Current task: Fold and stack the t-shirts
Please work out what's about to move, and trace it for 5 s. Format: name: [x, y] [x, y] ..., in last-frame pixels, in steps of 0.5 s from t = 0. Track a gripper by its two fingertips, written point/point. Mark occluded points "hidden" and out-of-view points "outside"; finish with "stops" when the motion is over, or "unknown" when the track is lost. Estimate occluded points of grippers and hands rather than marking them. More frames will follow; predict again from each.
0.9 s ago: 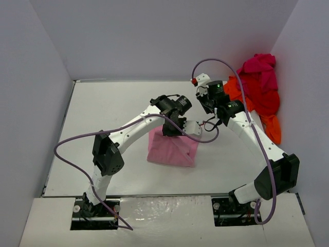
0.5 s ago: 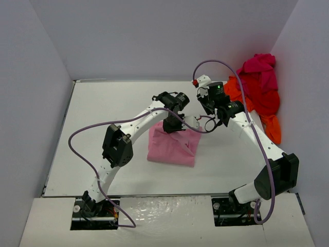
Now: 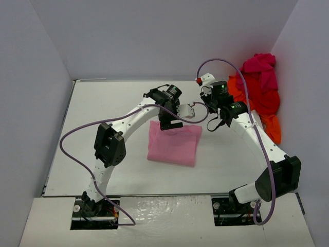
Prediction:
pink t-shirt: [174, 144] [174, 144] [174, 144] [174, 144] [176, 145] [162, 135] [132, 117] [103, 105] stops
robot's left gripper: [165, 115]/[167, 129] [136, 122]/[144, 131] [146, 139]/[155, 142] [147, 143]/[155, 142] [157, 149]/[162, 148] [151, 144]/[151, 144] [104, 113]/[104, 113] [74, 103]/[85, 107] [82, 88]/[82, 88] [107, 114]/[107, 114] [120, 119]/[120, 119]
robot's right gripper: [210, 105]/[213, 103] [211, 104]/[217, 101] [206, 115]/[212, 111] [205, 116]/[211, 112] [204, 118]/[210, 113] stops

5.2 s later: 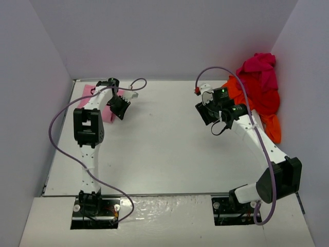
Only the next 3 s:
pink t-shirt: [100, 103] [99, 103] [89, 100] [85, 99] stops
robot's left gripper: [123, 120]/[123, 120] [117, 110]/[117, 110] [100, 106]/[100, 106] [98, 102]/[98, 102] [107, 96]/[114, 99] [97, 82]/[109, 86] [88, 113]/[101, 116]

